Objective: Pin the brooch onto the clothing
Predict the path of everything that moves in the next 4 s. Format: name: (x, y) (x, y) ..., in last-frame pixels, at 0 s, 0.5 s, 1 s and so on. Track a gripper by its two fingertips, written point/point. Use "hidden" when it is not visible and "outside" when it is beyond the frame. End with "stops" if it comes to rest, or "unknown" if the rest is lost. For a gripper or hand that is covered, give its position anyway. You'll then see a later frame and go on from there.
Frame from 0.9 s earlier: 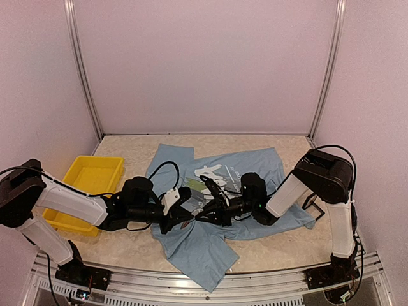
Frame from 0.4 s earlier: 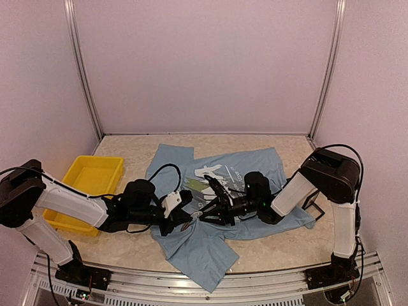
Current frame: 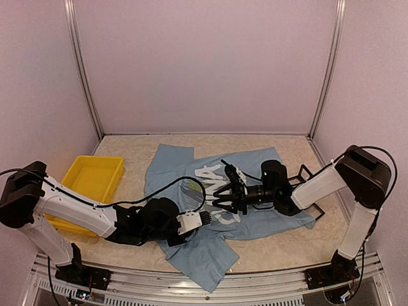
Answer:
blue printed T-shirt: (218, 204) (218, 204) (218, 204) (214, 199) (208, 190) (208, 189) (207, 194) (201, 197) (201, 197)
orange and black round brooch: hidden hidden (186, 229) (177, 219) (163, 202) (163, 201) (159, 204) (151, 209) (151, 209)
pinkish patterned round brooch: hidden hidden (194, 225) (187, 218) (176, 206) (175, 206) (171, 210) (163, 215) (163, 215)
robot's left gripper: (193, 221)/(195, 227) (195, 218)/(198, 236) (166, 179)/(173, 182) (154, 159)/(161, 160) (152, 151)/(161, 153) (153, 200)/(160, 202) (145, 216)/(151, 217) (131, 206)/(143, 208) (100, 149)/(125, 146)
robot's right gripper: (213, 203)/(214, 195) (231, 183)/(235, 177) (264, 172)/(265, 172) (261, 165)/(262, 165) (260, 155)/(262, 154) (241, 200)/(241, 200) (238, 220)/(238, 220) (244, 191)/(251, 188) (310, 133)/(333, 139)

